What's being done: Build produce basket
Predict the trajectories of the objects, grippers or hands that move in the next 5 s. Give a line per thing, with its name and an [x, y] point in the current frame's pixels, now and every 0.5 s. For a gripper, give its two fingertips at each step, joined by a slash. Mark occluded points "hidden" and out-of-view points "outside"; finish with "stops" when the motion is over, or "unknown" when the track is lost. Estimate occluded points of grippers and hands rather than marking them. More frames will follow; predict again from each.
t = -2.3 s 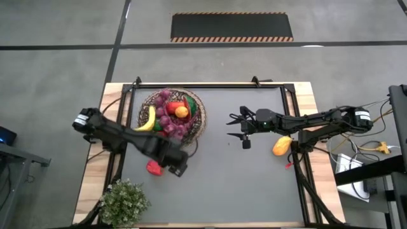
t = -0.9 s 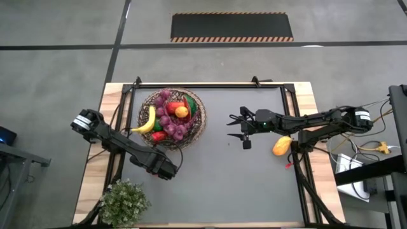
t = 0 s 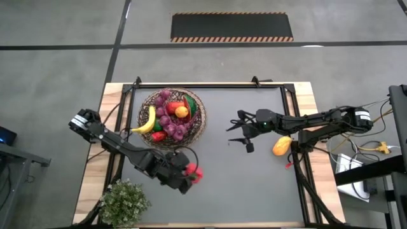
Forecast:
red bell pepper: [193, 173] [201, 172] [201, 173] [199, 182] [199, 188] [200, 188] [199, 188] [198, 186] [198, 184] [200, 179] [203, 168]
robot's left gripper: [187, 169]/[192, 178] [195, 168]/[200, 177] [195, 168]/[200, 176] [195, 167]/[200, 176] [194, 168]/[199, 176] [200, 176]/[204, 190] [199, 180]/[203, 194] [192, 179]/[198, 194] [191, 180]/[196, 193] [196, 176]/[199, 188] [200, 161]/[204, 172]
robot's right gripper: [228, 139]/[226, 131] [233, 158]/[228, 150] [233, 161]/[229, 153] [234, 161]/[229, 154] [231, 157]/[227, 149] [232, 158]/[226, 146] [232, 159]/[227, 146] [232, 159]/[227, 147] [232, 159]/[227, 147] [231, 159]/[226, 147] [219, 163]/[213, 149]

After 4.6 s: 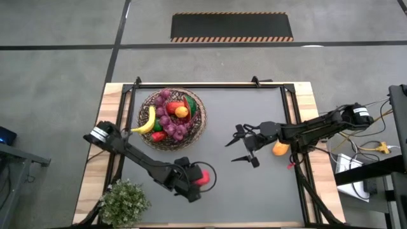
red bell pepper: [200, 177] [204, 165] [204, 162] [203, 162] [202, 161] [201, 161] [201, 162] [202, 161] [203, 159] [205, 159] [211, 155]
robot's left gripper: [197, 173]/[201, 184] [200, 159]/[205, 170] [200, 157]/[205, 168] [200, 155]/[205, 166] [200, 154]/[205, 166] [198, 153]/[203, 165] [198, 157]/[203, 169] [199, 154]/[204, 166] [199, 153]/[204, 164] [200, 154]/[205, 167] [199, 154]/[204, 170]
robot's right gripper: [231, 160]/[225, 147] [216, 164]/[210, 150] [212, 165]/[206, 151] [210, 164]/[205, 150] [209, 160]/[207, 155] [212, 157]/[208, 145] [221, 155]/[217, 141] [214, 162]/[210, 147] [209, 163]/[204, 151] [210, 162]/[206, 154] [214, 156]/[211, 148]

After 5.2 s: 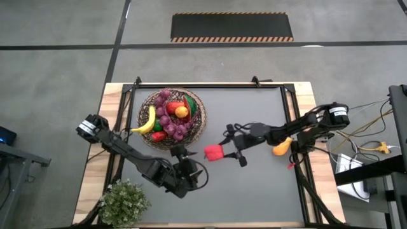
red bell pepper: [214, 153] [221, 151] [221, 151] [202, 137] [182, 123] [164, 106] [168, 106] [171, 107] [172, 107] [172, 109] [172, 111]
robot's left gripper: [197, 153]/[202, 169] [209, 145]/[216, 161] [214, 143]/[219, 159] [215, 146]/[219, 157] [200, 135]/[206, 144] [162, 105]/[170, 110] [166, 99]/[173, 103] [171, 97]/[178, 102] [171, 97]/[179, 102] [172, 97]/[181, 106] [174, 95]/[183, 106]
robot's right gripper: [218, 156]/[215, 147] [225, 155]/[222, 146] [225, 155]/[222, 146] [225, 157]/[221, 144] [225, 143]/[222, 130] [230, 128]/[232, 114] [230, 127]/[231, 115] [227, 127]/[230, 115] [227, 127]/[229, 115] [227, 126]/[229, 114] [228, 135]/[231, 124]

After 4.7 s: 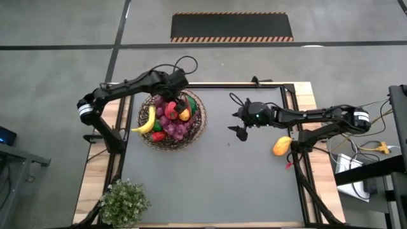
robot's left gripper: [171, 96]/[180, 106] [181, 95]/[189, 108] [199, 125]/[202, 142] [183, 101]/[190, 111] [178, 107]/[178, 108] [181, 105]/[181, 106] [187, 112]/[187, 112] [189, 112]/[189, 112] [194, 112]/[194, 112] [195, 108]/[195, 109] [195, 108]/[195, 108]
robot's right gripper: [228, 127]/[231, 116] [228, 142]/[231, 131] [229, 150]/[232, 139] [230, 144]/[234, 132] [238, 143]/[242, 132] [255, 137]/[264, 129] [273, 137]/[285, 133] [270, 128]/[284, 127] [264, 133]/[276, 130] [274, 130]/[283, 127] [274, 130]/[275, 130]

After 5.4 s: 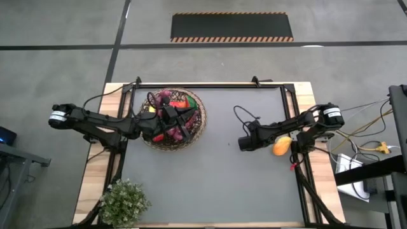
yellow-orange mango: [282, 146] [282, 146] [282, 146] [282, 145] [282, 145] [277, 142] [259, 140] [215, 158] [218, 162] [218, 164] [210, 159]
robot's left gripper: [195, 107]/[195, 108] [195, 107]/[195, 107] [194, 108]/[194, 108] [190, 109]/[190, 109] [190, 107]/[190, 108] [190, 107]/[190, 107] [189, 110]/[189, 110] [189, 152]/[189, 153] [198, 158]/[196, 163] [218, 158]/[214, 170] [219, 160]/[217, 166]
robot's right gripper: [260, 135]/[260, 135] [251, 132]/[251, 132] [262, 136]/[268, 135] [271, 146]/[283, 148] [274, 146]/[286, 149] [274, 148]/[282, 150] [253, 145]/[260, 142] [215, 165]/[216, 156] [218, 170]/[217, 160] stops

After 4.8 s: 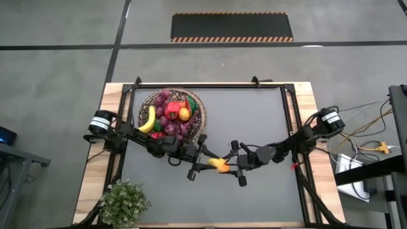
yellow-orange mango: [219, 165] [197, 149] [176, 134] [166, 132] [164, 134] [165, 136] [168, 139] stops
robot's left gripper: [219, 160]/[217, 168] [217, 154]/[217, 160] [184, 125]/[187, 130] [168, 125]/[172, 128] [168, 127]/[176, 133] [181, 139]/[184, 151] [182, 157]/[181, 168] [166, 148]/[166, 151] [159, 145]/[159, 146] stops
robot's right gripper: [219, 171]/[217, 161] [219, 168]/[218, 153] [224, 162]/[225, 148] [222, 162]/[224, 148] [222, 161]/[224, 148] [224, 167]/[224, 153] [222, 165]/[218, 151] [231, 142]/[231, 127] [243, 130]/[244, 116] [248, 131]/[249, 117] [253, 132]/[254, 117]

